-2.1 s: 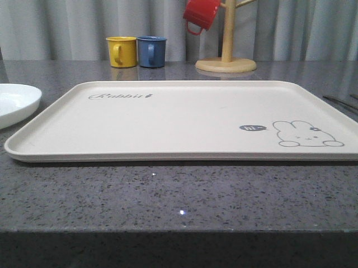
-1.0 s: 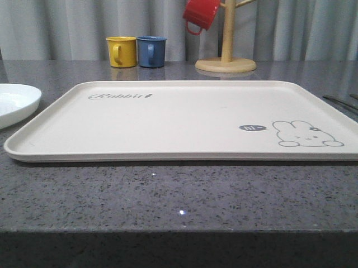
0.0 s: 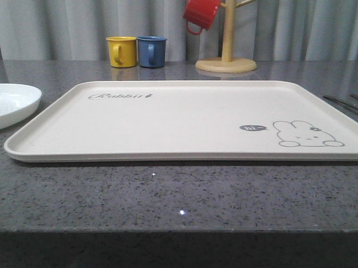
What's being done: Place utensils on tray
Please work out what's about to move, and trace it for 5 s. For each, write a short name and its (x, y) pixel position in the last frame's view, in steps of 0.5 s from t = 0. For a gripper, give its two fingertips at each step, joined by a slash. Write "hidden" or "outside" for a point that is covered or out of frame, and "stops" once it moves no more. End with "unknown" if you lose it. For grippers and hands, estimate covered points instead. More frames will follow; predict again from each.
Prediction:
white plate: (15, 104) (15, 104) (15, 104) (15, 104) (13, 104) (12, 103) (11, 101) (53, 76) (128, 65) (129, 106) (131, 113)
robot's left gripper: outside outside outside outside outside outside outside (23, 15)/(24, 15) (164, 30)/(164, 30) (162, 110)/(162, 111) (160, 105)/(170, 119)

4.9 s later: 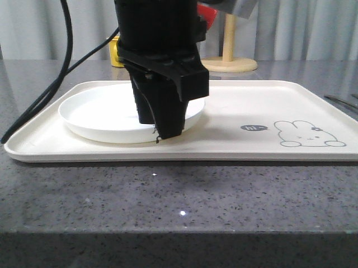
metal fork: (343, 103) (343, 103) (343, 103) (343, 103) (343, 103) (343, 103) (343, 103) (343, 103) (344, 102) (329, 104) (293, 108)
robot's left gripper: (162, 111)/(169, 121) (153, 31)/(158, 32) outside outside outside stops
robot's right gripper: outside outside outside outside outside outside outside outside outside outside (330, 41)/(336, 41)

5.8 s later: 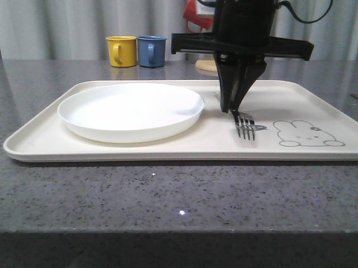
pair of metal chopsticks: (355, 97) (355, 97) (355, 97) (355, 97) (355, 97) (355, 97) (355, 83) (328, 82) (292, 107) (279, 122) (279, 121)
robot's right gripper: (229, 104)/(235, 104) (218, 104)/(234, 105) (229, 24)/(256, 27) outside outside outside outside outside (285, 111)/(296, 112) (274, 116)/(286, 118) (298, 59)/(328, 56)

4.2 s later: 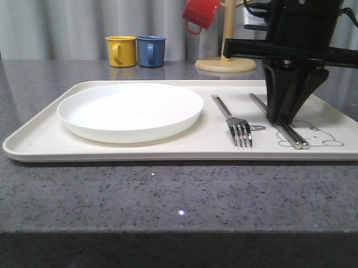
metal spoon: hidden hidden hidden hidden hidden hidden (348, 35) (332, 82) (324, 118) stops
robot's right gripper: (275, 117)/(286, 118) (266, 107)/(295, 109) outside outside outside outside outside (308, 73)/(315, 73) (302, 105)/(308, 105) (297, 94)/(318, 94) outside

